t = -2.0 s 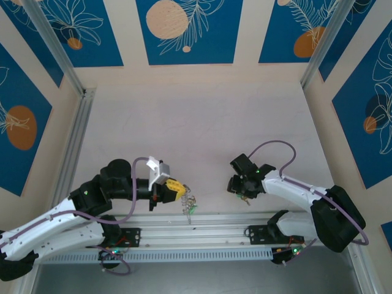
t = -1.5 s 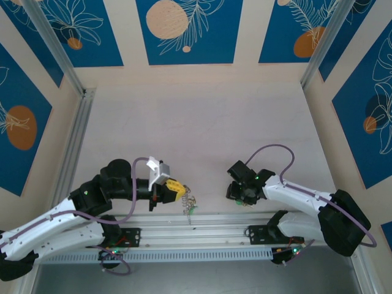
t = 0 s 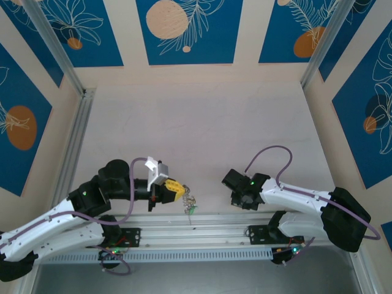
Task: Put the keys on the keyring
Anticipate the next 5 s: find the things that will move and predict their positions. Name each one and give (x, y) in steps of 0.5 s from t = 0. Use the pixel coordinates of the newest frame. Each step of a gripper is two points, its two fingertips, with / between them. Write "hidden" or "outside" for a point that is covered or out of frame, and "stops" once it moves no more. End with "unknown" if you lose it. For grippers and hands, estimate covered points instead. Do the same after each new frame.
metal keyring holder with rings: (189, 203) (188, 203) (188, 202) (180, 191) (180, 186) stops
key with green tag: (239, 203) (236, 201) (216, 194) (210, 182) (204, 185) stops
robot's left gripper: (184, 190)/(184, 190) (184, 190)/(184, 191) (184, 188)/(184, 188) (176, 176)/(176, 176) (172, 174)/(173, 174) stops
robot's right gripper: (239, 202)/(243, 203) (242, 202)/(242, 202) (221, 191)/(222, 191) (217, 172)/(217, 172) (206, 181)/(208, 180) (207, 184)/(212, 182) (208, 189)/(212, 188) (207, 186)/(211, 185) (206, 185)/(209, 185) stops

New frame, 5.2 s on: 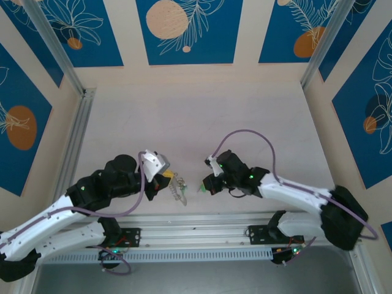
key with green tag: (202, 187) (204, 194) (192, 190) (181, 180) (182, 180) (182, 180) (188, 183) (187, 182) (186, 179) stops
robot's right gripper: (204, 183)/(204, 183) (205, 189)/(205, 189) (194, 185)/(194, 185) (182, 173)/(182, 173) (183, 173)/(183, 173) (183, 175)/(183, 175) (190, 178)/(190, 178) (190, 179)/(190, 179) (191, 168)/(191, 168) (184, 171)/(184, 171) (182, 173)/(182, 173)

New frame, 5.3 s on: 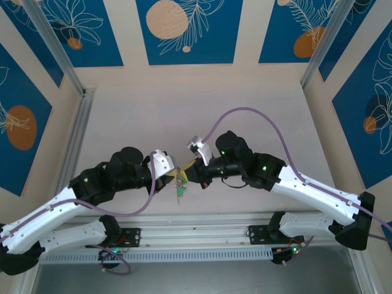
metal keyring holder with rings: (179, 185) (179, 184) (179, 184) (179, 184) (179, 184) (184, 190) (182, 194) (181, 197) (182, 200) stops
key with green tag: (182, 180) (182, 183) (182, 186) (181, 188) (181, 189) (187, 197) (182, 203) (180, 205) (181, 207) stops
robot's left gripper: (176, 172)/(176, 172) (175, 172)/(175, 173) (175, 172)/(175, 173) (175, 172)/(175, 173) (174, 172)/(174, 173) (178, 178)/(178, 179) (179, 182)/(179, 183) (180, 183)/(180, 184) (180, 179)/(180, 186) (174, 172)/(175, 185) (180, 178)/(181, 188)
robot's right gripper: (182, 173)/(182, 173) (181, 172)/(181, 172) (183, 171)/(183, 170) (184, 171)/(184, 171) (188, 177)/(193, 171) (189, 181)/(191, 173) (186, 187)/(186, 182) (184, 187)/(184, 187) (185, 188)/(185, 188) (189, 190)/(189, 189) (185, 190)/(185, 190)

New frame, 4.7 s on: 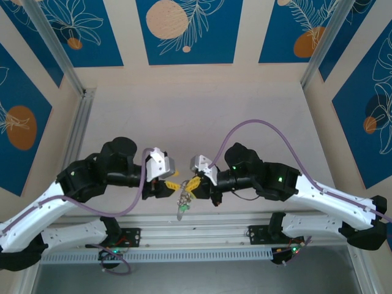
robot's left gripper: (178, 175)/(179, 187) (182, 180)/(183, 190) (183, 188)/(183, 188) (183, 186)/(183, 186) (183, 188)/(183, 189) (183, 189)/(183, 189) (181, 188)/(181, 188) stops
robot's right gripper: (187, 190)/(187, 190) (184, 190)/(184, 190) (184, 191)/(184, 191) (185, 188)/(185, 188) (188, 192)/(188, 187) (189, 188)/(189, 188) (196, 194)/(197, 184) (185, 194)/(185, 183) (188, 193)/(187, 185) (182, 192)/(182, 188) (183, 188)/(183, 188)

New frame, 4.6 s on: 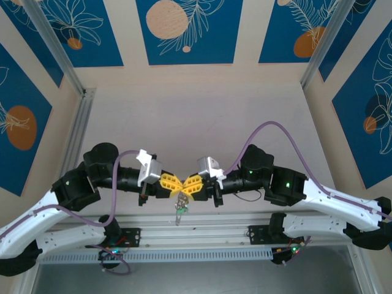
robot's left gripper: (182, 188)/(182, 188) (180, 178)/(180, 191) (175, 173)/(175, 189) (178, 176)/(179, 189) (180, 183)/(180, 189) (179, 183)/(179, 190) (180, 183)/(180, 188) (180, 186)/(180, 187) stops
robot's right gripper: (182, 191)/(182, 189) (182, 186)/(182, 186) (186, 185)/(186, 185) (184, 188)/(184, 188) (183, 189)/(183, 188) (182, 189)/(182, 189) (182, 188)/(182, 188) (182, 192)/(182, 184) (190, 193)/(190, 179) (185, 191)/(184, 183) (184, 188)/(184, 188)

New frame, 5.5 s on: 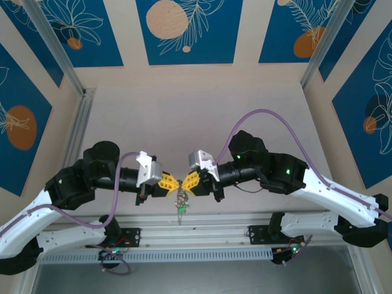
robot's left gripper: (177, 186)/(177, 187) (177, 186)/(177, 187) (177, 186)/(177, 187) (176, 187)/(176, 188) (173, 186)/(173, 186) (176, 184)/(176, 185) (179, 185)/(179, 185) (178, 185)/(178, 186) (178, 185)/(178, 186) (171, 171)/(171, 185) (175, 175)/(175, 186)
robot's right gripper: (183, 187)/(183, 187) (185, 188)/(185, 187) (186, 188)/(186, 188) (183, 189)/(183, 188) (189, 192)/(189, 183) (186, 198)/(186, 182) (187, 193)/(186, 180) (182, 189)/(182, 180) (180, 186)/(180, 185) (184, 182)/(184, 182) (183, 186)/(183, 186)

